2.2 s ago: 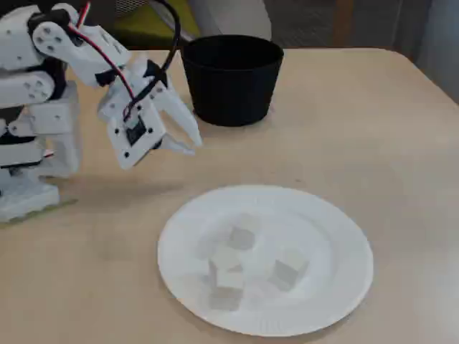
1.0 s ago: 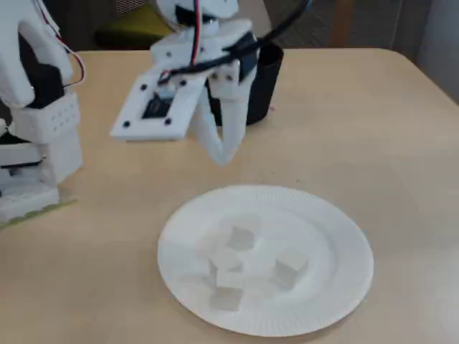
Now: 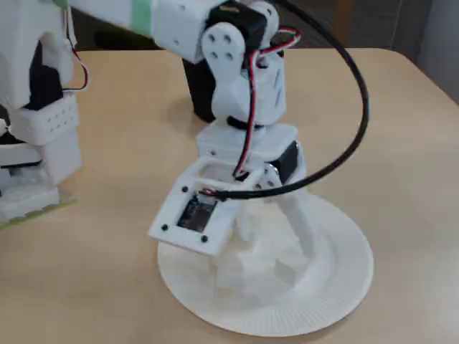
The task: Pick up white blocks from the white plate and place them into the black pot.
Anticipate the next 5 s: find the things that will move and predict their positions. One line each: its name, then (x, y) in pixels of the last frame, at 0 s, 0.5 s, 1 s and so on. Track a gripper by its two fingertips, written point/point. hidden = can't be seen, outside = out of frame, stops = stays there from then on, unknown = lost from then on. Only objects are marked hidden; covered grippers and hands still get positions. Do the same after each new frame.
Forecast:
white block: (290, 269) (291, 268) (292, 267) (356, 172) hidden (233, 20) (252, 49) hidden hidden hidden hidden
gripper: (249, 241)/(308, 258) (272, 257)/(326, 276) (283, 266)/(300, 273) (373, 73)/(394, 63) outside (227, 30)/(237, 23) (243, 43)/(263, 31) (239, 51)/(239, 51) (216, 101)/(216, 101) (184, 191)/(184, 191) (199, 204)/(265, 216)

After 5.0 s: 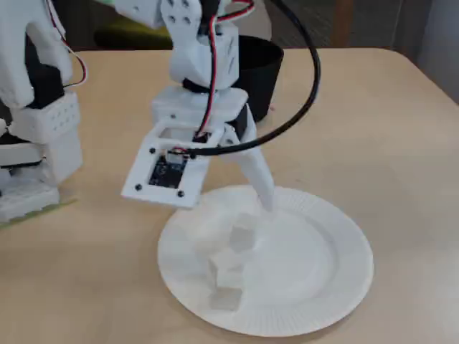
white block: (245, 232) (249, 233) (273, 214) (356, 133) hidden hidden hidden hidden hidden hidden hidden
gripper: (199, 204)/(265, 216) (218, 218)/(282, 238) (246, 239)/(262, 244) (368, 93)/(383, 82) (248, 17)/(257, 7) (231, 47)/(243, 35) (239, 56)/(242, 53) (227, 155)/(227, 155) (192, 236)/(192, 236) (197, 253)/(245, 247) (190, 257)/(262, 249)

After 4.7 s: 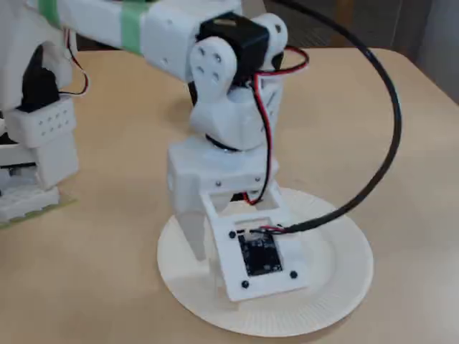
white block: (225, 267) hidden (225, 264) (280, 196) (289, 2) (262, 13) (235, 24) hidden hidden hidden hidden
gripper: (196, 250)/(266, 241) (186, 262)/(253, 256) (198, 254)/(216, 253) (263, 205)/(283, 205) (284, 9)/(298, 0) (214, 14)/(224, 7) (223, 19)/(245, 2) (245, 19)/(251, 14) (213, 185)/(213, 185) (191, 248)/(255, 249) (183, 266)/(267, 270)

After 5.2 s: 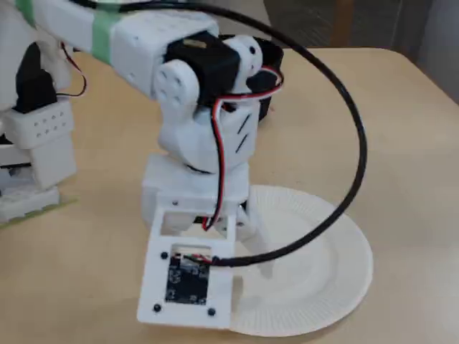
gripper: (184, 270)/(262, 277) (187, 281)/(250, 292) (226, 288)/(245, 290) (343, 62)/(361, 50) (256, 41)/(265, 30) (242, 42)/(249, 31) (229, 50)/(253, 16) (246, 12)/(246, 12) (222, 24)/(222, 24) (188, 149)/(188, 149) (182, 163)/(182, 163)

